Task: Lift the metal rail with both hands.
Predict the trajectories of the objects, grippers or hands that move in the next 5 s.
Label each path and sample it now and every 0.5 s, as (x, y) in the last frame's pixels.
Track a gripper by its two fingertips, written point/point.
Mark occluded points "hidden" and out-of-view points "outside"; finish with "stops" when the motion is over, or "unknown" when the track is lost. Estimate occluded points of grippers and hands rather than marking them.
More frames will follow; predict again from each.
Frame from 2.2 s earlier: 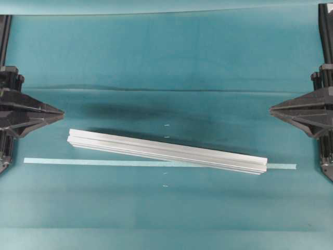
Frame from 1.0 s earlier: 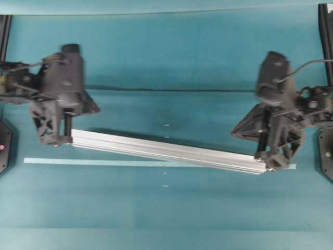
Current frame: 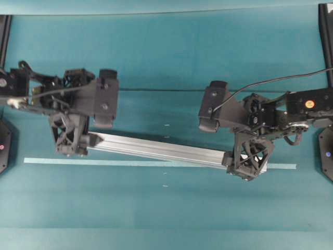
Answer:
silver metal rail: (167, 152) (167, 152) (167, 152) (167, 152) (167, 152) (167, 152) (167, 152) (167, 149) (168, 130) (175, 115) (175, 112)
robot's left gripper: (110, 109)/(106, 139) (110, 115)/(104, 151) (117, 122)/(112, 156) (119, 128)/(114, 160) (119, 130)/(114, 161) (121, 143)/(118, 154) (120, 143)/(118, 154) (117, 138)/(115, 151) (107, 116)/(104, 131) (101, 102)/(98, 119) (95, 107)/(93, 125)
robot's right gripper: (222, 167)/(229, 132) (222, 169)/(228, 134) (221, 177)/(225, 143) (224, 180)/(228, 147) (222, 180)/(226, 148) (223, 172)/(225, 159) (223, 172)/(225, 159) (226, 168)/(228, 154) (239, 155)/(241, 139) (258, 141)/(260, 122) (260, 130)/(262, 111)

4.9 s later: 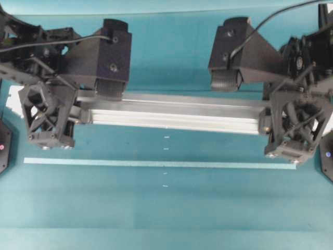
silver metal rail: (175, 113) (174, 110) (172, 108) (171, 113) (170, 130) (166, 143) (166, 148) (166, 151) stops
robot's left gripper: (97, 104)/(96, 121) (92, 105)/(90, 124) (91, 105)/(89, 123) (102, 109)/(101, 127) (109, 126)/(108, 141) (111, 137)/(110, 150) (114, 143)/(114, 156) (117, 147)/(116, 159) (118, 146)/(117, 158) (119, 147)/(119, 158) (121, 147)/(120, 159)
robot's right gripper: (260, 134)/(262, 115) (259, 122)/(260, 102) (259, 121)/(260, 101) (259, 129)/(260, 110) (243, 144)/(245, 128) (232, 156)/(234, 142) (225, 161)/(226, 147) (225, 165)/(225, 151) (222, 166)/(223, 153) stops

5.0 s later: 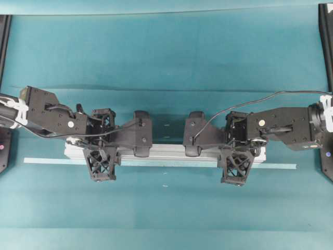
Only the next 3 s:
robot's left gripper: (121, 147)/(120, 159) (120, 140)/(119, 169) (117, 137)/(116, 167) (107, 126)/(105, 159) (105, 119)/(102, 155) (105, 107)/(101, 147) (95, 98)/(90, 141)
robot's right gripper: (222, 165)/(222, 152) (221, 174)/(223, 142) (217, 170)/(219, 137) (216, 157)/(218, 120) (214, 147)/(216, 108) (226, 135)/(226, 92) (258, 127)/(256, 81)

